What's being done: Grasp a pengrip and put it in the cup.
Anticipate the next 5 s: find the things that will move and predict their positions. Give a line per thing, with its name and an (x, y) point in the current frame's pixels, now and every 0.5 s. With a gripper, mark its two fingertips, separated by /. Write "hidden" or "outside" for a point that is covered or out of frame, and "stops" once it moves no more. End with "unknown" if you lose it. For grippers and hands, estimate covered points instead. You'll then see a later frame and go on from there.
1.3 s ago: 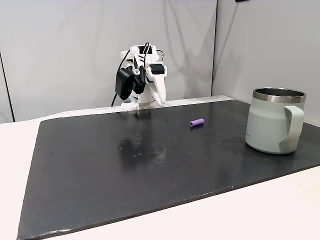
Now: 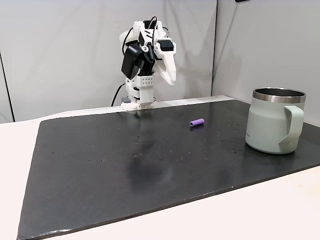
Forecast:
purple pen grip: (197, 122) (197, 122) (197, 122) (197, 122) (197, 122) (196, 122) (197, 116) (207, 101) (222, 79) (242, 64) (263, 64)
white robot gripper: (172, 85)/(174, 83) (189, 96)/(190, 95) (195, 107)/(202, 107) (194, 114)/(203, 117) (193, 120)/(201, 123) (193, 121)/(198, 124) (195, 115)/(199, 117) (203, 100)/(209, 101) (218, 79)/(224, 78) (237, 64)/(244, 62) (258, 65)/(265, 61)

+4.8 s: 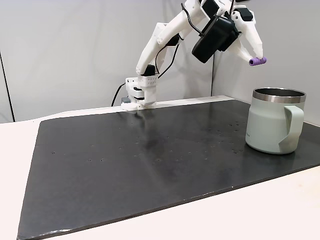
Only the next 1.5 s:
purple pen grip: (258, 61) (270, 69) (274, 77) hidden
white robot gripper: (253, 61)/(260, 58) (265, 70)/(273, 66) (269, 79)/(277, 74) (271, 91)/(286, 79)

